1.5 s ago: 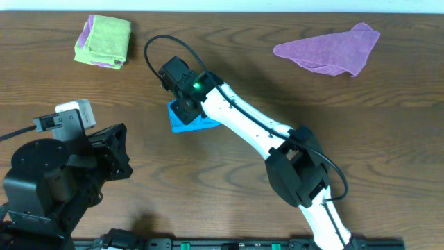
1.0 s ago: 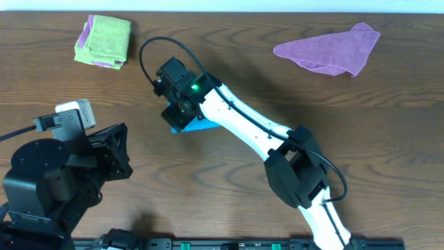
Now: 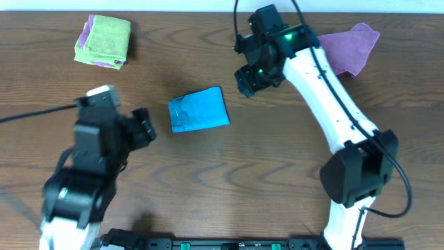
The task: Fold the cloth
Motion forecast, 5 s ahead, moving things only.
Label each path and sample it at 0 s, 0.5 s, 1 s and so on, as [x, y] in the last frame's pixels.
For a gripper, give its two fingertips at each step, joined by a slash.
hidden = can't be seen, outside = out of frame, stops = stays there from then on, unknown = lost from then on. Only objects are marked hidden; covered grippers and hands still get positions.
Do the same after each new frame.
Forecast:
blue cloth: [199, 110] [199, 110] [199, 110] [199, 110] [199, 110] [197, 112] [192, 102] [138, 51] [94, 9] [92, 10] [99, 18]
robot's left gripper: [118, 120]/[147, 110] [155, 115]/[181, 103] [160, 118]/[181, 103] [168, 119]/[187, 104] [170, 119]/[188, 105] [171, 121]/[187, 109] [180, 112]/[180, 112] [134, 32]/[134, 31] [73, 8]/[73, 7] [86, 19]/[85, 18] [86, 14]/[86, 14]
robot's right gripper: [241, 89]/[261, 79] [265, 81]/[265, 81] [247, 96]/[247, 96] [238, 98]/[238, 98] [228, 106]/[228, 106] [216, 109]/[216, 109] [224, 114]/[224, 114] [243, 92]/[243, 92] [243, 89]/[243, 89] stops

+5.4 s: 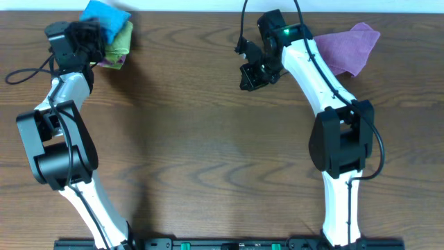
robot's left gripper: [99, 37]/[95, 16] [97, 42]/[89, 15] [76, 51]/[69, 20] [67, 85]/[83, 56] [69, 102]/[105, 86] [95, 140]/[140, 139] [103, 145]/[145, 142] [106, 152]/[146, 143] [74, 139]/[118, 125] [72, 134]/[113, 124] [86, 159]/[123, 151]
robot's right gripper: [242, 87]/[242, 87] [242, 88]/[242, 88] [240, 88]/[240, 88] [241, 88]/[260, 79] [273, 84]/[309, 63] [316, 169]/[359, 145] [315, 180]/[356, 157] stops

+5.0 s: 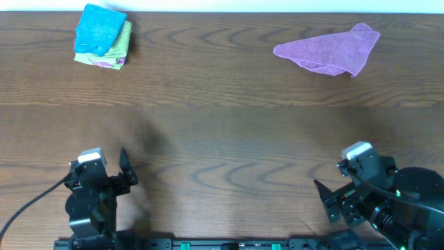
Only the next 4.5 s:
robot's left gripper: [86, 159]/[123, 151] [91, 164]/[127, 156] [99, 164]/[133, 157] stops
robot's right gripper: [315, 180]/[357, 157] [315, 180]/[357, 157] [315, 180]/[357, 157] [315, 180]/[357, 157] [315, 180]/[357, 157] [326, 166]/[373, 151] [305, 176]/[344, 162] [296, 183]/[329, 170] stops

